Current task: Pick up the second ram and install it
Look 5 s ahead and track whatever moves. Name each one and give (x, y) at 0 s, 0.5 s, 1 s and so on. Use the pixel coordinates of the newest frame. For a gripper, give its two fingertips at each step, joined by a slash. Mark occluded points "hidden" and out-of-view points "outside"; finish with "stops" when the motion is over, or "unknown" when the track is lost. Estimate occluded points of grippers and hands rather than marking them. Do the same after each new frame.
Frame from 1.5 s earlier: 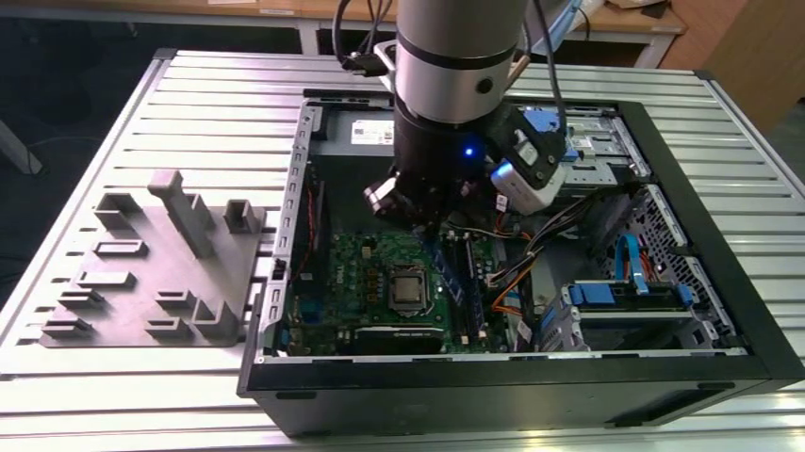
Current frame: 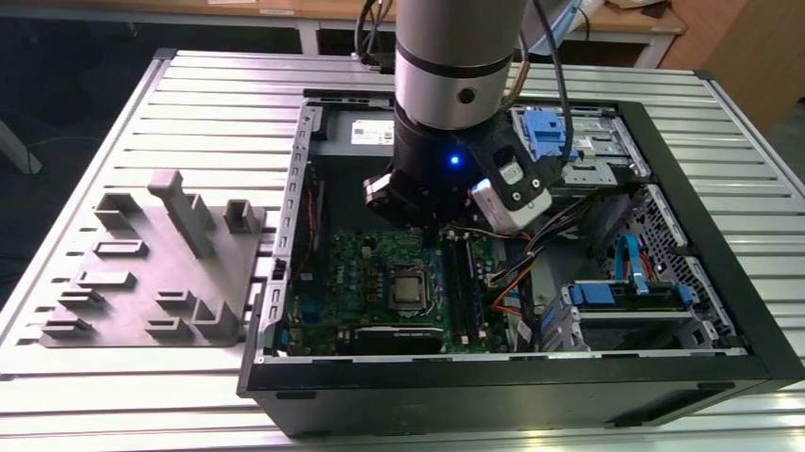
RAM stick: (430, 250) (428, 250) (428, 250) (430, 250) (435, 250) (441, 251) (447, 252) (453, 253) (454, 256) stops
gripper: (430, 250)/(430, 250) (430, 251)/(430, 251) (430, 251)/(430, 251) (431, 251)/(431, 251) (435, 252)/(435, 252) (440, 252)/(440, 252) (446, 252)/(446, 252) (451, 253)/(451, 253) (452, 256)/(452, 256) stops

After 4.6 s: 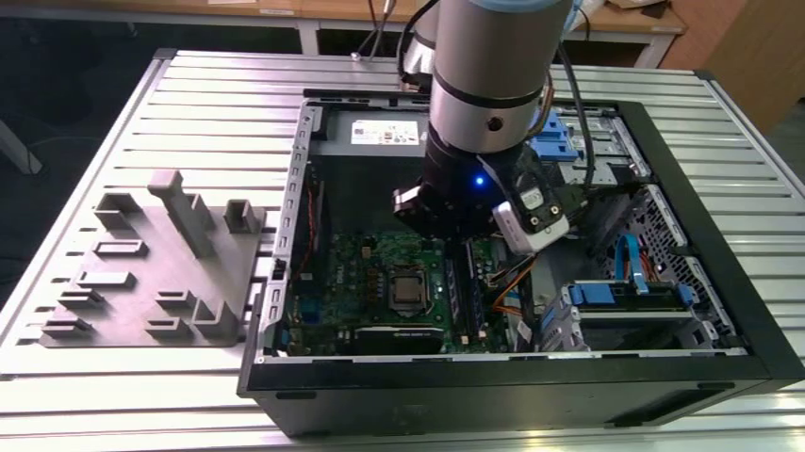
gripper: (453, 260)/(453, 260) (455, 261)/(455, 261) (455, 261)/(455, 261) (455, 263)/(455, 263) (455, 265)/(455, 265) (462, 266)/(462, 266) (463, 268)/(463, 268) stops

